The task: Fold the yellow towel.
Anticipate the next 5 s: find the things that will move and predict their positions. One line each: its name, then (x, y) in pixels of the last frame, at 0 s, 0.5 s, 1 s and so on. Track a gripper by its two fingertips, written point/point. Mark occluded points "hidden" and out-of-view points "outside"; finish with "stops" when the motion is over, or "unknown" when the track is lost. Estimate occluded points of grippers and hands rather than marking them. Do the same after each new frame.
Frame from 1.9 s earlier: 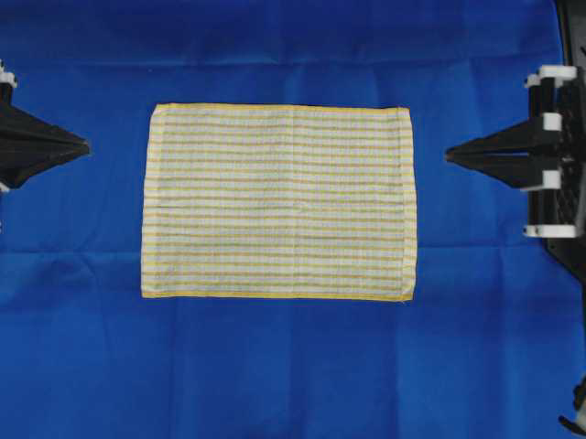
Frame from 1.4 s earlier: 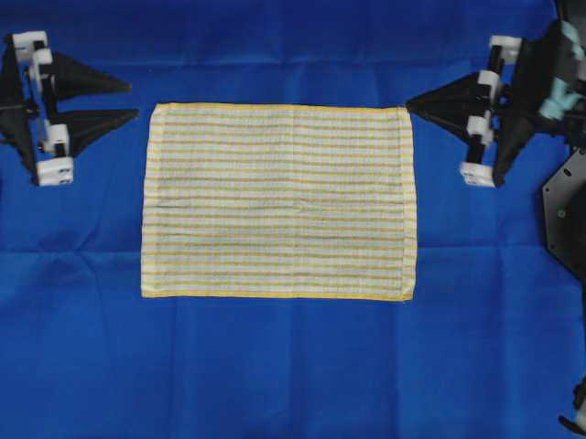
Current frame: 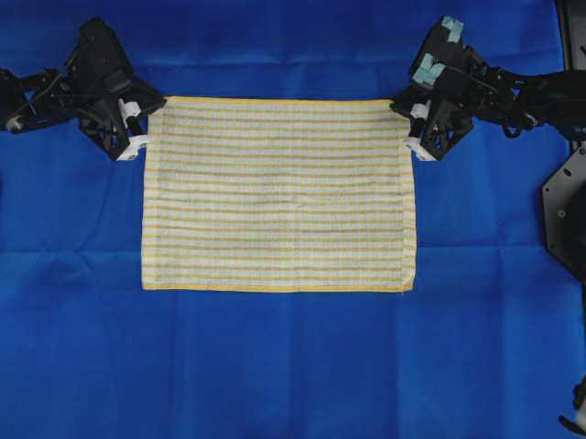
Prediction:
yellow striped towel: (279, 195) (279, 191) (279, 193) (279, 211) (278, 232) (277, 237) (277, 238) (277, 238) (277, 238) (277, 236) (278, 226)
robot's left gripper: (157, 100)/(160, 104) (157, 94)/(160, 99) (158, 97)/(160, 103) (145, 166)/(146, 172) (139, 235)/(138, 242) (144, 250)/(144, 257) (150, 226)/(144, 273) (149, 175)/(151, 216) (154, 173)/(159, 210) (147, 185)/(149, 204) (149, 192)/(150, 197)
robot's right gripper: (395, 107)/(399, 101) (396, 98)/(400, 92) (398, 98)/(402, 91) (404, 159)/(407, 151) (409, 226)/(410, 218) (403, 241)/(404, 233) (401, 271)/(402, 218) (402, 218)/(412, 172) (391, 211)/(406, 169) (397, 199)/(402, 186) (399, 196)/(401, 190)

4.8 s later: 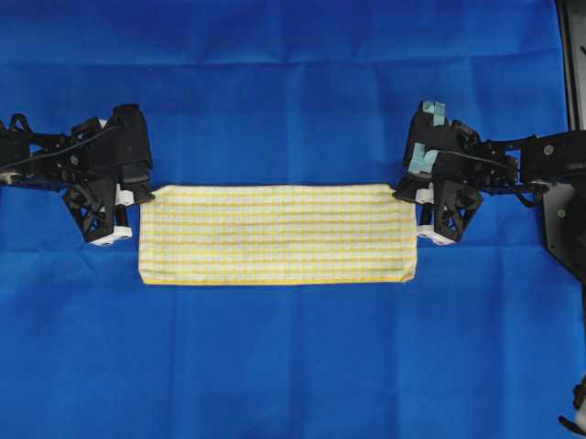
yellow striped towel: (277, 234) (279, 212) (281, 191) (288, 170) (304, 149) (329, 136) (343, 153) (352, 160) (340, 171) (327, 182) (313, 194)
robot's left gripper: (148, 192)/(149, 197) (149, 184)/(150, 190) (145, 166)/(146, 173) (149, 181)/(149, 188) (187, 241)/(187, 248) (296, 279)/(295, 286) (353, 298)/(353, 306) (372, 304)/(371, 311) (401, 309)/(400, 317) (351, 307)/(350, 314) (292, 313)/(290, 320)
robot's right gripper: (398, 196)/(401, 190) (403, 190)/(405, 183) (418, 170)/(420, 163) (406, 144)/(408, 137) (375, 63)/(379, 57) (358, 27)/(362, 22) (350, 20)/(354, 14) (357, 23)/(361, 17) (376, 28)/(381, 22) (321, 46)/(325, 41) (284, 58)/(288, 52)

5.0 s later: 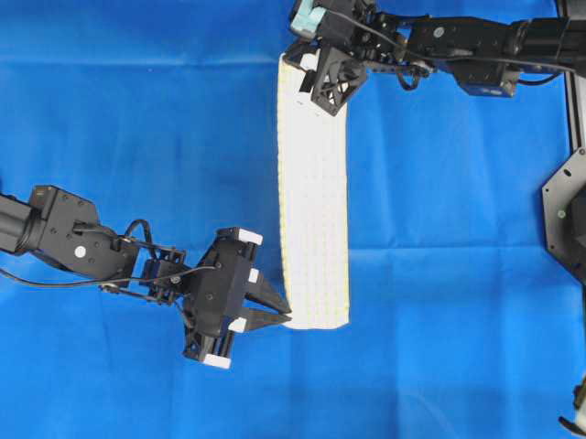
yellow striped towel: (313, 194) (302, 194) (294, 194) (294, 194) (294, 194) (294, 194) (294, 194) (293, 189) (292, 181) (291, 174) (290, 176)
robot's left gripper: (291, 313)/(290, 320) (286, 296)/(279, 327) (263, 271)/(251, 321) (223, 175)/(220, 227) (220, 125)/(225, 181) (232, 64)/(249, 113) (244, 44)/(266, 85) (248, 53)/(263, 78) (259, 65)/(262, 70) (254, 44)/(257, 50) (256, 44)/(259, 50)
robot's right gripper: (284, 58)/(287, 52) (276, 62)/(283, 51) (266, 80)/(288, 39) (309, 86)/(331, 41) (349, 124)/(365, 76) (342, 76)/(366, 36) (330, 77)/(355, 44) (324, 79)/(349, 53) (331, 72)/(336, 67) (329, 58)/(334, 53) (332, 55)/(338, 50)

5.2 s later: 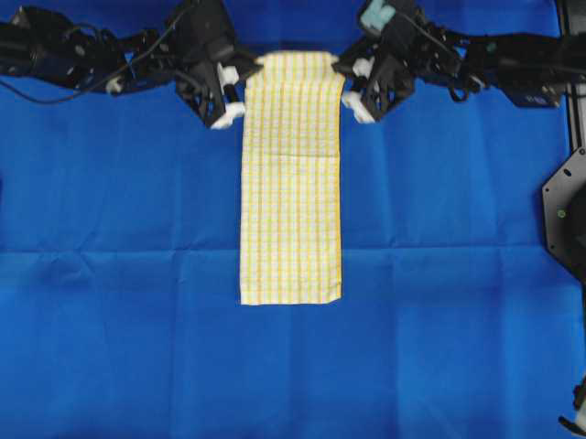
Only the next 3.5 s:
yellow striped towel: (290, 178) (290, 209) (289, 230) (289, 235) stops
robot's left gripper: (258, 61)/(261, 68) (246, 140)/(247, 148) (246, 242)/(246, 250) (242, 260)/(241, 268) (245, 268)/(244, 276) (244, 251)/(239, 296) (206, 243)/(198, 289) (128, 203)/(116, 253)
robot's right gripper: (334, 67)/(340, 61) (339, 139)/(343, 131) (340, 223)/(341, 215) (337, 252)/(338, 243) (339, 263)/(340, 254) (335, 285)/(338, 244) (360, 291)/(359, 239) (431, 244)/(426, 186)

